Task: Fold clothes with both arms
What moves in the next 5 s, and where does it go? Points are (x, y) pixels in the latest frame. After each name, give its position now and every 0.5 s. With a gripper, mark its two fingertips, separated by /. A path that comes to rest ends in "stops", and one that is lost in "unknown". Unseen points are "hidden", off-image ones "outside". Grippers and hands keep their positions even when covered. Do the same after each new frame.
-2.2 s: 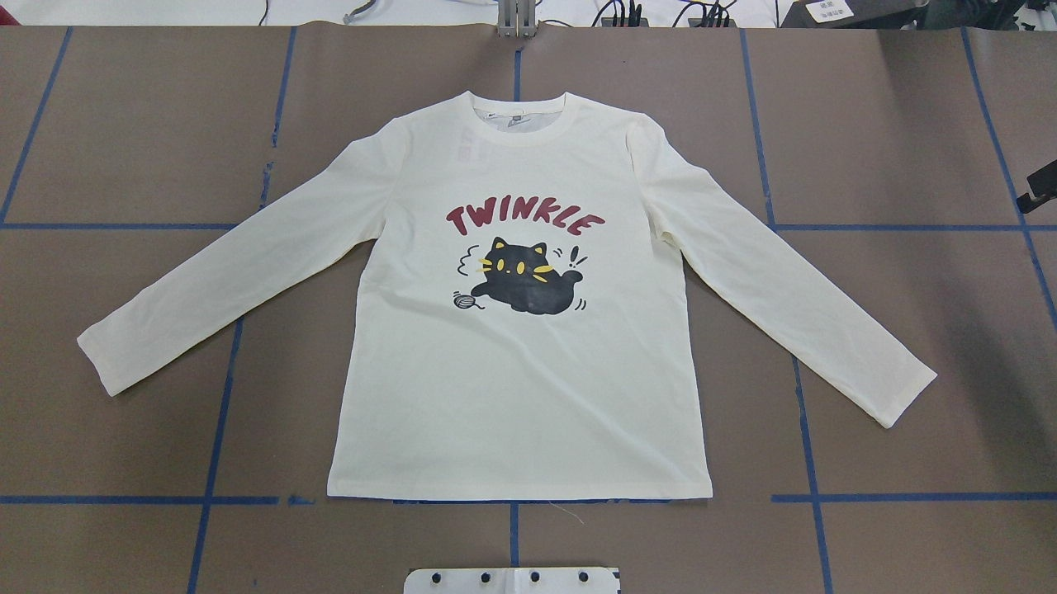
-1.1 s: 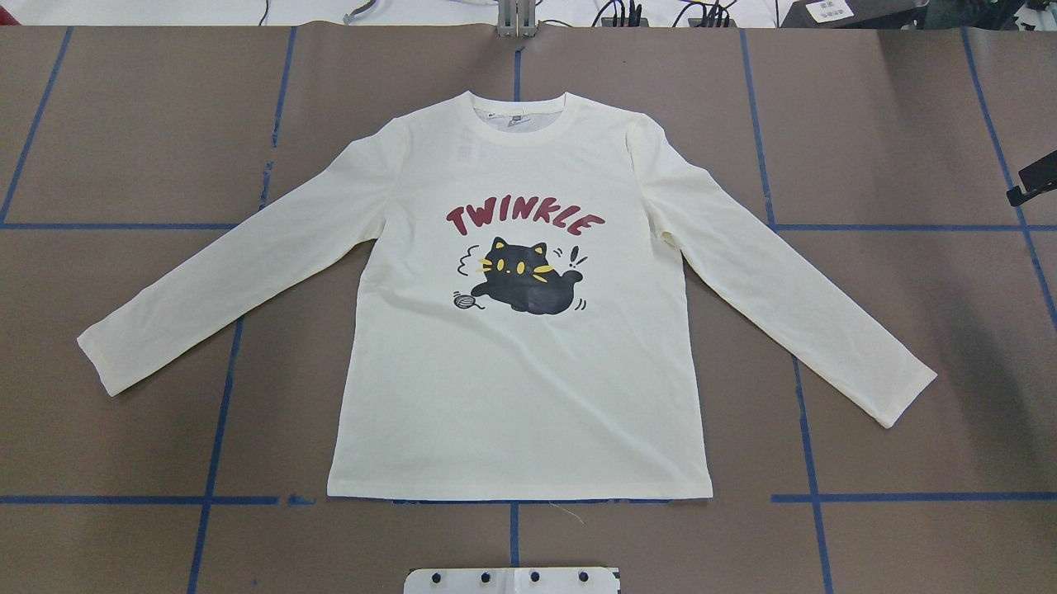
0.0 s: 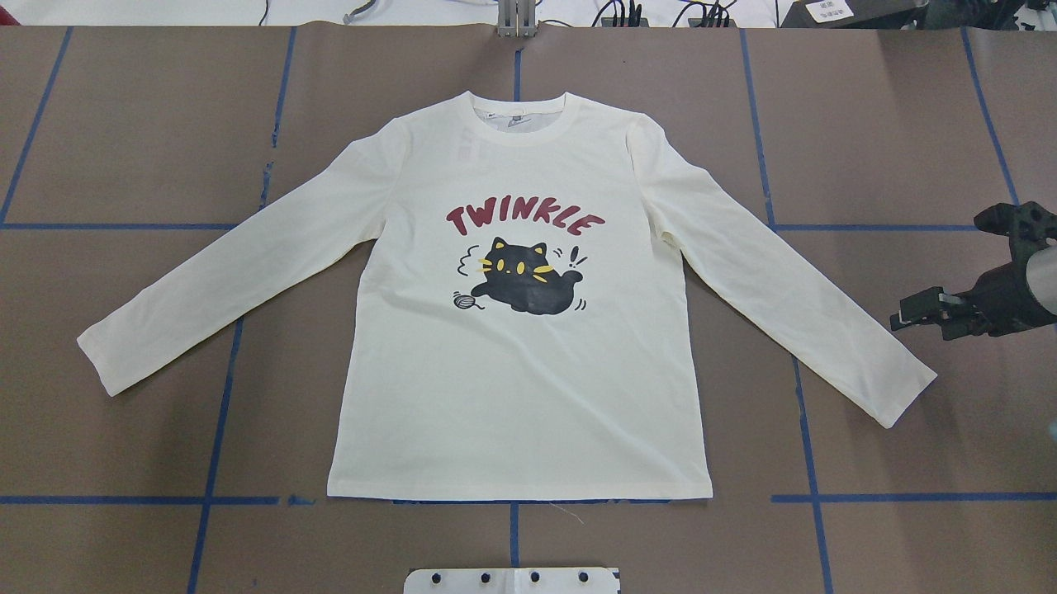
white long-sleeve shirt: (514, 295) (514, 295) (514, 295) (514, 295) (514, 295) (510, 295) (497, 294) (483, 294) stops
robot's left gripper: outside outside outside outside outside outside outside outside outside outside outside/(10, 270)
robot's right gripper: (894, 326)/(943, 334) (914, 355)/(964, 367) (916, 369)/(963, 379) (914, 373)/(951, 381) (911, 376)/(938, 382) (907, 378)/(908, 378) (736, 276)/(737, 277) (517, 193)/(518, 193) (409, 216)/(411, 217) (346, 214)/(394, 233) (424, 160)/(484, 190)

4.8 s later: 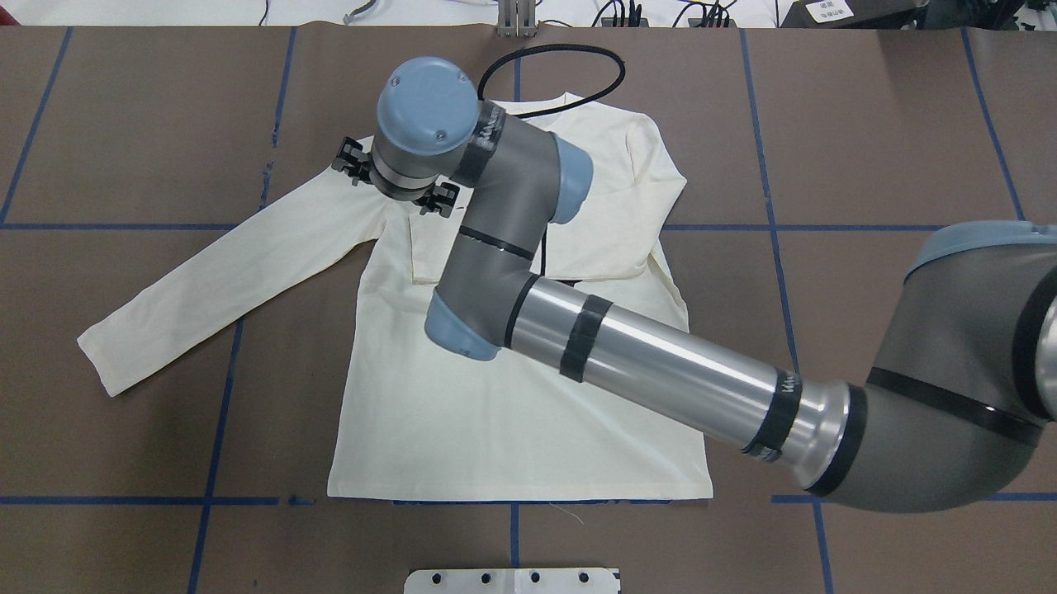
white long-sleeve shirt: (479, 295) (479, 295) (479, 295) (479, 295) (479, 295) (479, 295) (479, 295) (480, 295) (493, 294) (504, 296) (514, 300)
robot's left gripper: outside outside/(43, 285) (68, 321)/(117, 315) (90, 345)/(136, 338) (86, 348)/(131, 342) (78, 343)/(122, 338) (101, 344)/(117, 342) (130, 347)/(132, 347) (219, 299)/(221, 298) (446, 196)/(448, 195) (620, 195)/(622, 193)
robot's right gripper: (363, 182)/(424, 208) (504, 155)/(561, 184) (548, 164)/(604, 188) (550, 173)/(606, 195) (545, 176)/(601, 198) (546, 179)/(602, 202) (546, 182)/(602, 204) (546, 183)/(601, 204) (554, 173)/(610, 196) (691, 161)/(743, 181) (793, 164)/(843, 179)

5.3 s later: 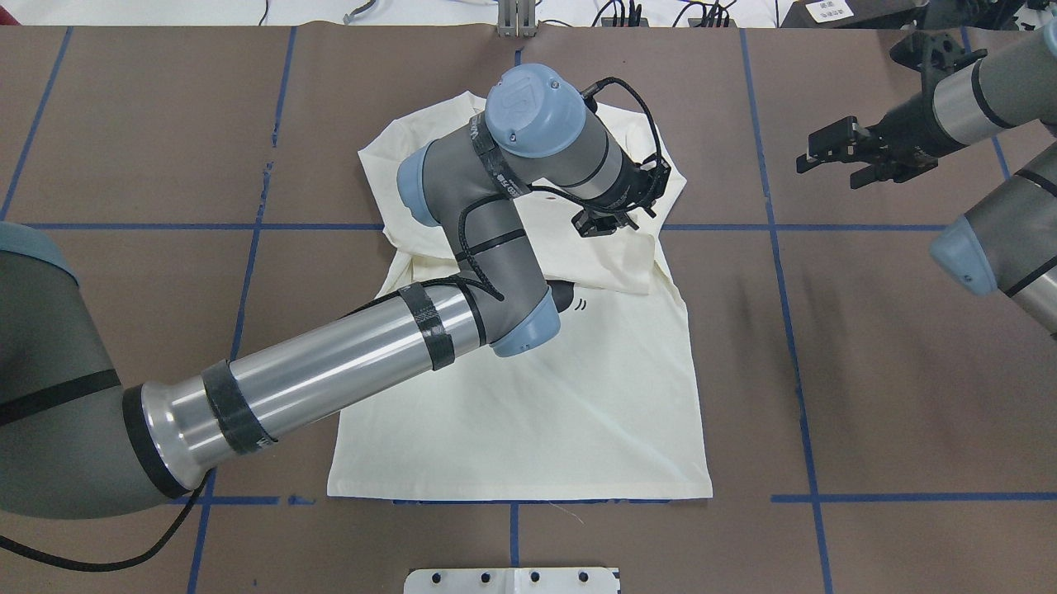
robot's left gripper: (640, 218)/(649, 211) (578, 235)/(620, 201) (407, 277)/(450, 252) (353, 308)/(395, 289) (354, 308)/(398, 288) (361, 315)/(405, 293) (363, 317)/(407, 295) (364, 317)/(408, 296) (365, 325)/(410, 302) (354, 424)/(402, 401) (313, 477)/(362, 455)
robot's right gripper: (799, 168)/(848, 182) (775, 168)/(825, 184) (652, 236)/(704, 262) (608, 399)/(665, 427) (650, 476)/(704, 505) (670, 488)/(723, 517) (681, 484)/(713, 502) (689, 483)/(712, 496) (697, 489)/(698, 490) (688, 488)/(689, 488) (687, 488)/(688, 489)

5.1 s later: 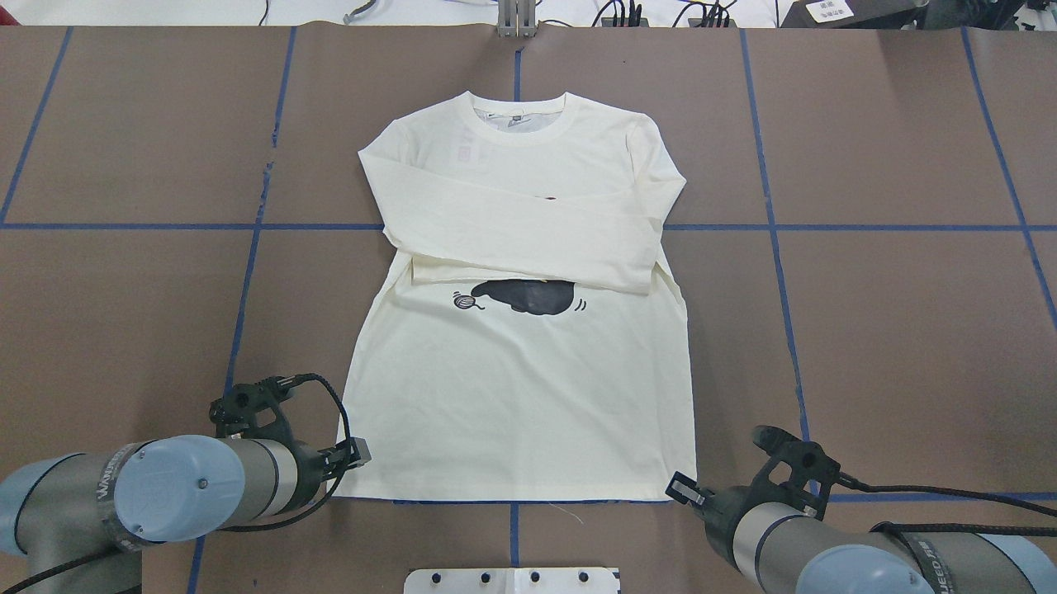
white long-sleeve shirt: (520, 302) (520, 302) (520, 302) (520, 302) (525, 308) (532, 329) (534, 296) (535, 255) (532, 244) (533, 236) (535, 235)
robot's left gripper: (312, 479)/(362, 457) (316, 486)/(356, 468) (323, 496)/(353, 482) (343, 494)/(347, 492) (352, 495)/(353, 494) (356, 508)/(358, 507) (390, 344)/(391, 344) (369, 243)/(370, 243) (360, 192)/(361, 192) (374, 180)/(375, 180) (379, 178)/(382, 177)
robot's right gripper: (686, 488)/(688, 489) (686, 489)/(688, 489) (687, 489)/(688, 490) (686, 488)/(687, 489) (691, 493)/(693, 493) (717, 482)/(718, 483) (670, 329)/(671, 330) (696, 224)/(697, 225) (692, 185)/(693, 186) (689, 171)/(691, 171) (691, 166)/(694, 167)

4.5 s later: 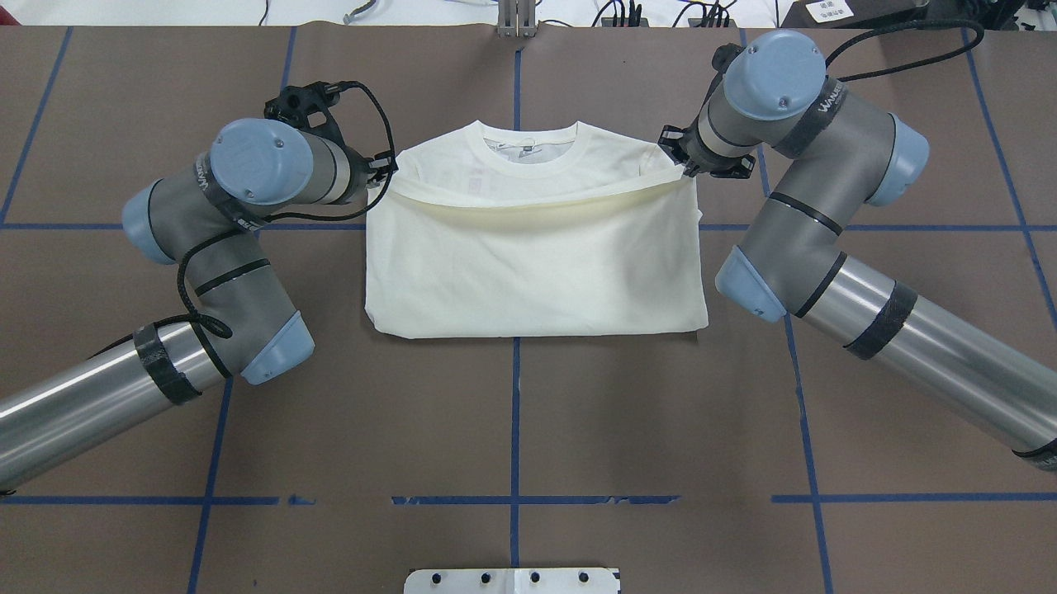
white long-sleeve shirt: (533, 236) (535, 235) (537, 234) (537, 234) (537, 234) (537, 234) (537, 234) (537, 234) (537, 234) (540, 236) (603, 295)
robot's left gripper: (374, 180)/(375, 180) (379, 177)/(382, 176) (369, 179)/(398, 168) (345, 223)/(379, 211) (331, 244)/(370, 230) (331, 243)/(371, 229) (324, 245)/(365, 230) (322, 245)/(364, 230) stops
robot's right gripper: (690, 170)/(691, 171) (691, 166)/(694, 167) (667, 151)/(707, 166) (696, 196)/(750, 226) (694, 270)/(744, 307) (685, 298)/(731, 332) (683, 313)/(723, 342) (683, 317)/(721, 344) (669, 303)/(704, 327) (696, 315)/(698, 317) (751, 394)/(753, 395)

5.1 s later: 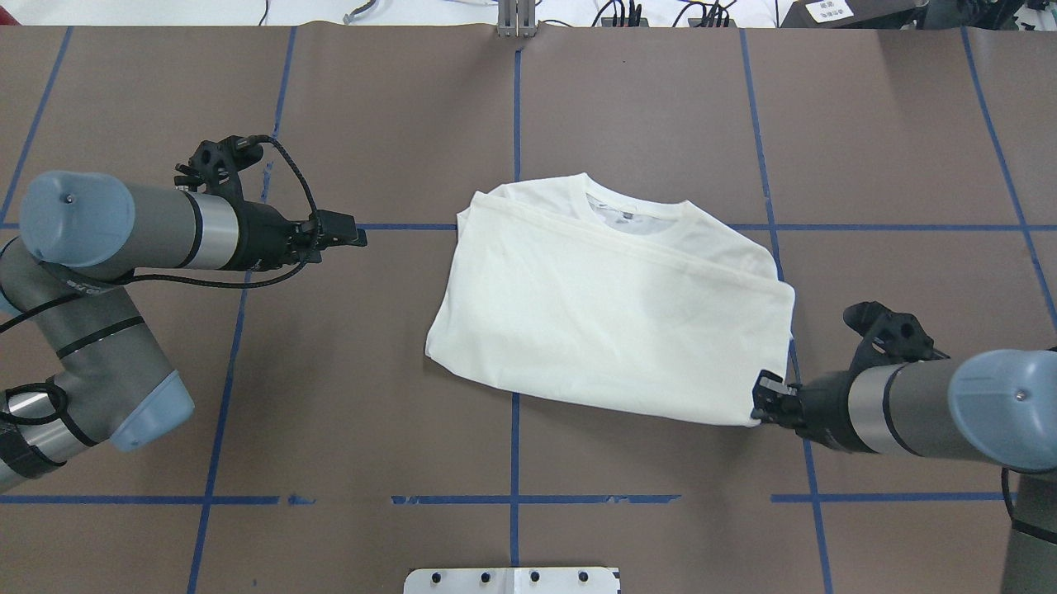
white long-sleeve shirt: (609, 302) (656, 405) (657, 414) (657, 414) (657, 414) (648, 408) (620, 391) (592, 375) (534, 316) (517, 297) (510, 288)
robot's left gripper: (323, 254)/(365, 238) (345, 266)/(387, 248) (414, 322)/(454, 295) (449, 396)/(493, 370) (454, 416)/(496, 390) (459, 401)/(494, 380) (468, 389)/(483, 380) (431, 303)/(432, 303) (412, 191)/(412, 190) (426, 133)/(432, 130) (399, 163)/(424, 148)
robot's right gripper: (755, 411)/(757, 413) (751, 563)/(758, 566) (711, 454)/(763, 481) (704, 356)/(760, 388) (698, 348)/(754, 378) (693, 347)/(748, 376) (689, 346)/(745, 376) (686, 346)/(741, 375) (670, 340)/(724, 369) (620, 320)/(673, 351) (559, 332)/(607, 370)

